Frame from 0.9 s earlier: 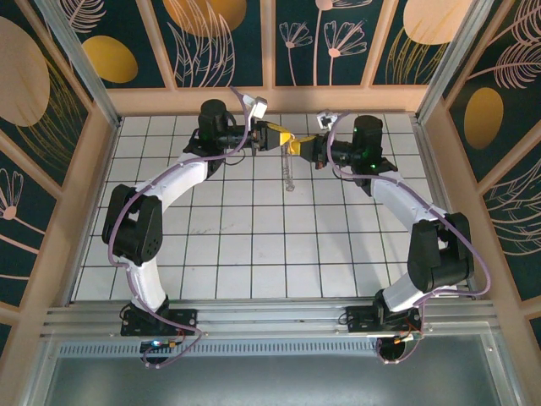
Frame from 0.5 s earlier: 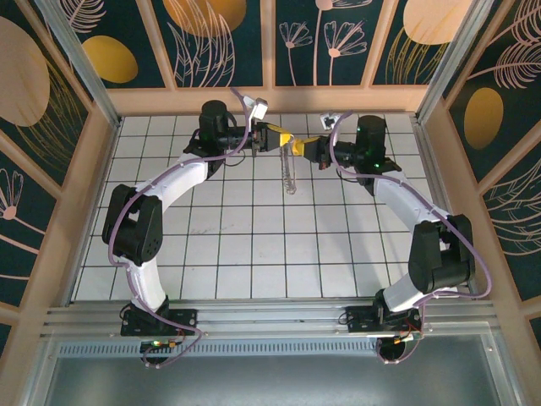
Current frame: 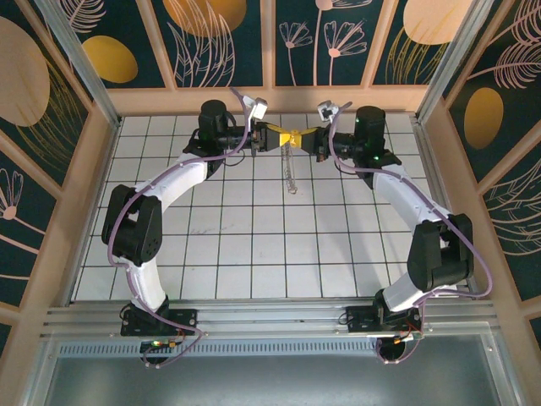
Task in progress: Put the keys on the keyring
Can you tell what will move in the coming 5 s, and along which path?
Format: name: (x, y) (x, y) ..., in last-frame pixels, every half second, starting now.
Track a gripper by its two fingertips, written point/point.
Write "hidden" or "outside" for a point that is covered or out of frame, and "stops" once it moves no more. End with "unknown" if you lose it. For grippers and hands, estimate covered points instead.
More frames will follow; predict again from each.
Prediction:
metal keyring holder plate: (288, 167) (288, 167) (287, 167) (289, 167) (289, 167) (290, 166) (291, 161) (294, 154) (293, 144) (280, 152) (270, 168)
key with yellow tag: (294, 140) (295, 143) (294, 144) (295, 145) (295, 145) (294, 144) (297, 141) (301, 136) (295, 132) (280, 162) (264, 193)
robot's left gripper: (289, 136)/(289, 136) (289, 136)/(289, 136) (289, 136)/(289, 136) (289, 136)/(289, 136) (289, 136)/(289, 136) (289, 136)/(289, 136) (287, 137)/(289, 141) (268, 130)/(274, 137) (248, 126)/(257, 130) (246, 131)/(255, 134) (245, 134)/(253, 135)
robot's right gripper: (295, 137)/(295, 137) (297, 142)/(297, 142) (297, 144)/(297, 144) (294, 145)/(294, 145) (298, 143)/(298, 143) (294, 143)/(294, 143) (298, 135)/(298, 135) (303, 136)/(303, 136) (296, 128)/(296, 128) (281, 157)/(281, 157) (269, 190)/(269, 190)

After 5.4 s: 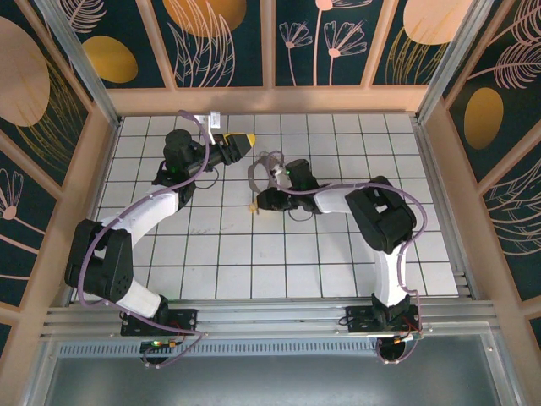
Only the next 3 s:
robot's left gripper: (245, 136)/(253, 136) (239, 139)/(252, 140) (186, 152)/(213, 151) (144, 188)/(176, 181) (139, 194)/(170, 187) (142, 182)/(173, 177) (145, 184)/(175, 179)
robot's right gripper: (256, 203)/(261, 203) (263, 194)/(273, 194) (316, 153)/(336, 157) (366, 156)/(395, 164) (373, 185)/(402, 193) (366, 183)/(394, 187) (365, 183)/(393, 187)

